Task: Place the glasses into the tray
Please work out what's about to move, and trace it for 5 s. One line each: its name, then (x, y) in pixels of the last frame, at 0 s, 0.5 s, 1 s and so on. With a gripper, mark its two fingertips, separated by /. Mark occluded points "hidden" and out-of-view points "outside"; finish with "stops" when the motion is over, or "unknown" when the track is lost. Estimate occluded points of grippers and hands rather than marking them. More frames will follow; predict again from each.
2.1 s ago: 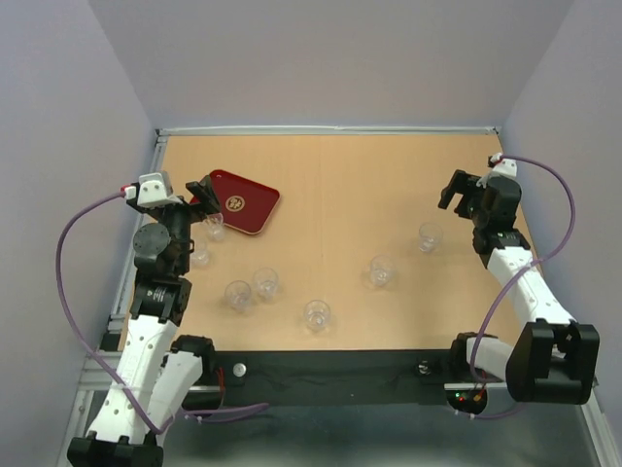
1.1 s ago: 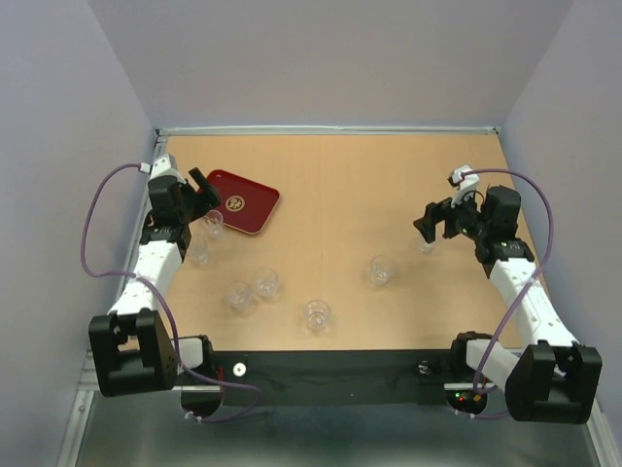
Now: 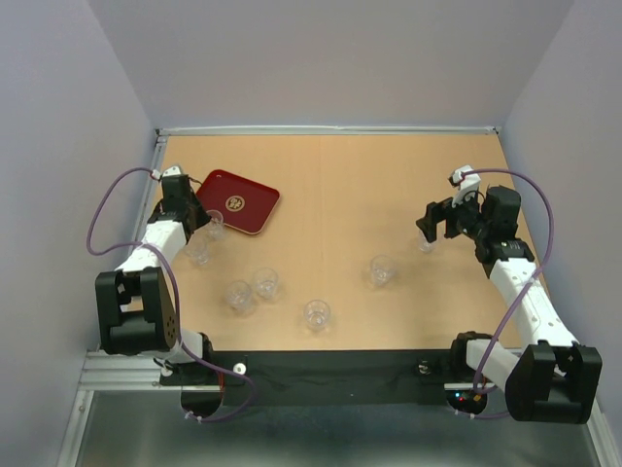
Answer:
clear glass: (214, 225) (216, 225) (219, 212) (222, 188) (223, 176) stops
clear glass: (198, 251) (198, 251) (198, 251) (198, 251) (198, 251) (198, 251) (198, 251) (198, 251) (198, 249) (201, 236) (214, 205)
robot's left gripper: (198, 220)/(203, 217) (204, 225)/(206, 224) (207, 212)/(207, 212) (212, 181)/(212, 181) (211, 175)/(214, 174) (192, 164)/(216, 155) (179, 208)/(205, 190) (187, 248)/(209, 228) (199, 248)/(208, 241) (202, 238)/(202, 238) (217, 190)/(217, 190)

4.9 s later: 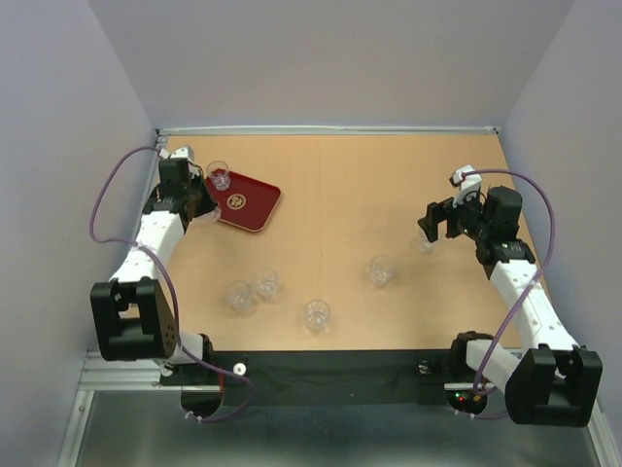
clear glass: (209, 210) (228, 192) (238, 186) (238, 182) stops
clear glass: (429, 237) (429, 237) (429, 237) (429, 237) (429, 237) (429, 237) (429, 237) (427, 236) (424, 230) (382, 215) (340, 201)
robot's left gripper: (213, 203)/(213, 203) (235, 185)/(235, 185) (245, 180)/(245, 180) (242, 174)/(248, 174) (233, 167)/(250, 167) (191, 197)/(226, 194) (187, 203)/(222, 201) (190, 202)/(225, 201) (224, 198)/(254, 202) (288, 212)/(304, 209) (307, 215)/(324, 209)
robot's right gripper: (419, 219)/(447, 206) (419, 220)/(447, 206) (419, 219)/(447, 206) (419, 219)/(447, 206) (419, 220)/(447, 205) (424, 217)/(449, 210) (433, 223)/(442, 223) (435, 229)/(441, 229) (436, 224)/(436, 224) (399, 192)/(399, 192) (348, 188)/(348, 188)

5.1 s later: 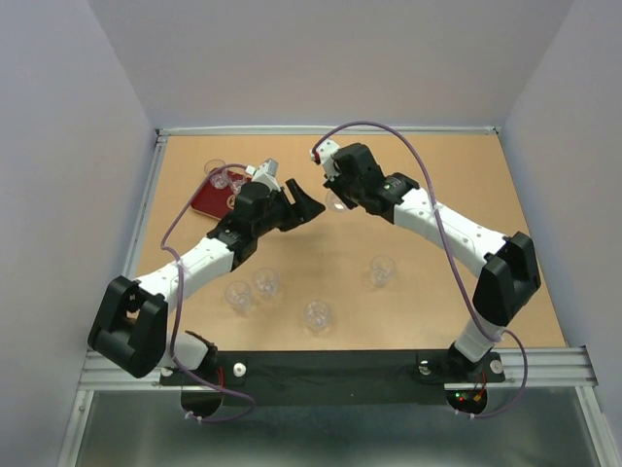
clear glass: (337, 200) (337, 201) (335, 201) (324, 201) (281, 191) (249, 198) (217, 205) (209, 200) (207, 190) stops
robot's left gripper: (307, 213)/(324, 206) (319, 206)/(333, 200) (326, 203)/(326, 203) (315, 203)/(315, 203) (272, 192)/(272, 192) (238, 201)/(238, 201) (208, 211)/(208, 211) (201, 207)/(201, 207) (199, 197)/(199, 197) (194, 198)/(198, 193) (182, 193)/(195, 180)
robot's right gripper: (348, 188)/(348, 188) (348, 189)/(348, 189) (342, 192)/(342, 191) (353, 187)/(373, 171) (397, 190)/(407, 194) (410, 182)/(414, 191) (424, 195)/(431, 197) (429, 195)/(438, 194) (433, 195)/(442, 195) (437, 194)/(446, 195) (440, 194)/(450, 194)

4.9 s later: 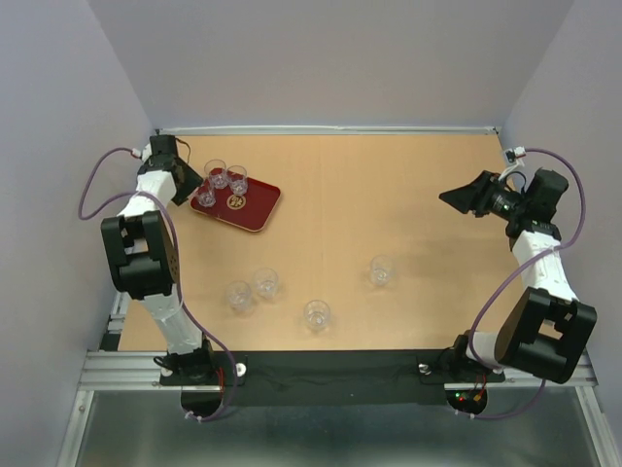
clear glass: (239, 296) (239, 296) (239, 296) (239, 296) (239, 296) (239, 296) (238, 295) (237, 285) (227, 238) (228, 208) (228, 198)
robot's left gripper: (186, 197)/(198, 185) (186, 210)/(204, 195) (207, 257)/(223, 237) (218, 275)/(233, 255) (233, 273)/(245, 258) (236, 285)/(246, 270) (238, 291)/(248, 277) (242, 280)/(242, 280) (236, 239)/(236, 239) (238, 201)/(238, 201) (235, 202)/(235, 202)

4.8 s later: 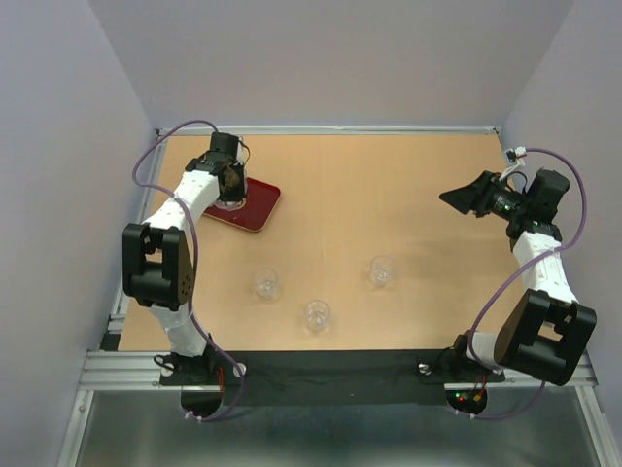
clear glass: (382, 270) (382, 270) (382, 270) (382, 270) (382, 270) (382, 270) (382, 271) (382, 268) (376, 242) (360, 217) (359, 214)
robot's left gripper: (237, 199)/(237, 199) (233, 202)/(233, 202) (228, 200)/(236, 200) (203, 166)/(226, 164) (184, 199)/(219, 195) (186, 203)/(221, 202) (186, 202)/(220, 200) (185, 202)/(221, 200) (239, 202)/(265, 204) (307, 215)/(325, 212) (339, 210)/(356, 205)
robot's right gripper: (440, 194)/(450, 194) (440, 194)/(450, 194) (442, 194)/(451, 194) (443, 194)/(453, 193) (423, 206)/(433, 203) (393, 246)/(403, 234) (386, 268)/(394, 256) (387, 265)/(388, 265) (381, 228)/(381, 228) (366, 207)/(366, 207) (365, 206)/(365, 206)

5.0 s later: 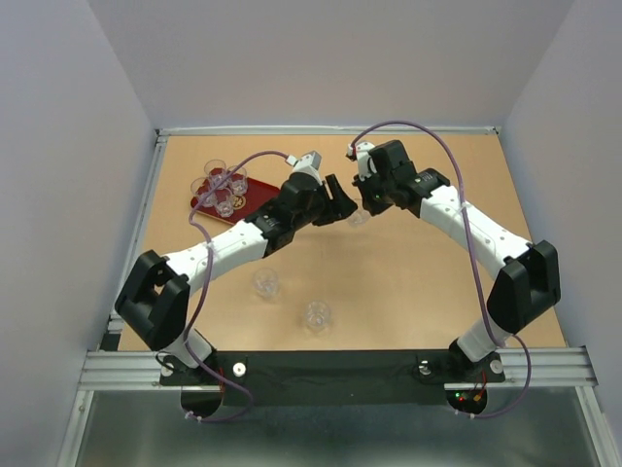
clear glass: (359, 214) (354, 209) (346, 203) (295, 187) (269, 183) (262, 185) (257, 187) stops
robot's left gripper: (339, 210)/(356, 205) (345, 209)/(345, 209) (335, 205)/(335, 205) (286, 190)/(286, 190) (259, 184)/(259, 184) (250, 185)/(250, 185) (242, 182)/(251, 180) (246, 172)/(256, 170) (243, 219)/(260, 215) (241, 269)/(256, 259) (244, 286)/(256, 277)
robot's right gripper: (365, 206)/(365, 206) (365, 202)/(365, 202) (361, 201)/(376, 191) (402, 228)/(421, 215) (409, 228)/(429, 216) stops

